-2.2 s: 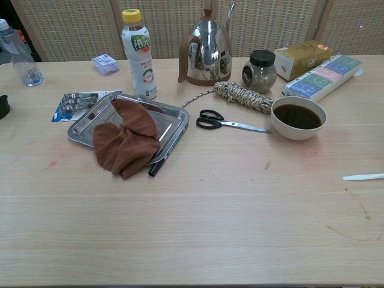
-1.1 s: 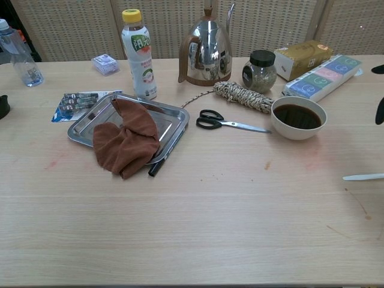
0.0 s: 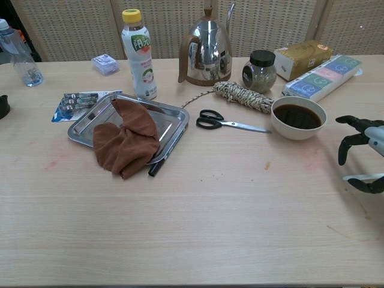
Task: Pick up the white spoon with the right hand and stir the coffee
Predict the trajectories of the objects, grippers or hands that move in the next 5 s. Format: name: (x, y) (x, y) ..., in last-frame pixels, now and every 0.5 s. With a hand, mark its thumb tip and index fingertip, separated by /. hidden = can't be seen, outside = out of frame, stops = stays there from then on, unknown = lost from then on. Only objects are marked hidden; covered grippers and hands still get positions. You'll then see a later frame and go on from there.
white plastic spoon: (378, 176) (378, 176) (378, 176) (378, 176) (378, 176) (378, 176) (379, 177) (380, 178) (380, 162) (379, 113) (338, 84)
right robot hand: (350, 181)/(341, 163) (351, 181)/(344, 164) (352, 182)/(345, 166) (351, 184)/(345, 168) (354, 185)/(348, 171) (356, 185)/(350, 171) (357, 184)/(354, 175) (359, 182)/(357, 174) (360, 163)/(360, 155) (360, 106)/(360, 98) (321, 69)/(322, 61)

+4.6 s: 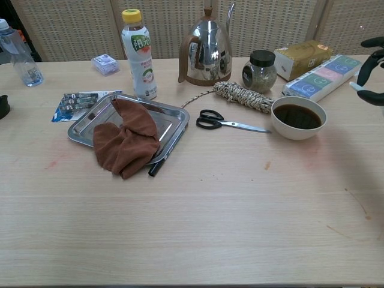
white plastic spoon: (379, 102) (327, 80) (287, 75) (271, 91) (274, 95) (282, 96) (289, 102) (299, 101) (302, 110) (296, 105) (298, 99)
right robot hand: (359, 93)/(360, 85) (311, 63)/(312, 55) (272, 55)/(273, 48) (256, 74)/(256, 69) (259, 80)/(259, 74) (269, 82)/(269, 76) (277, 88)/(278, 82) (288, 88)/(289, 82) (296, 97)/(298, 90) (288, 91)/(290, 84) (290, 84)/(291, 78)

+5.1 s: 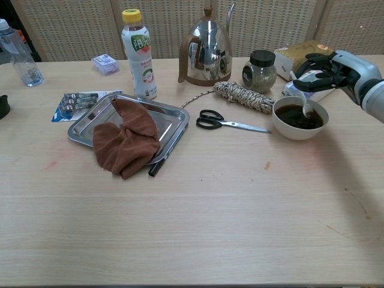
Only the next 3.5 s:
white plastic spoon: (304, 98) (307, 108) (284, 110) (303, 102) (303, 108) (289, 106) (293, 113) (291, 118)
right robot hand: (295, 83)/(296, 77) (305, 94)/(307, 87) (278, 95)/(280, 89) (301, 90)/(303, 83) (304, 99)/(304, 91) (288, 95)/(289, 82) (305, 105)/(303, 66) (327, 93)/(322, 40)

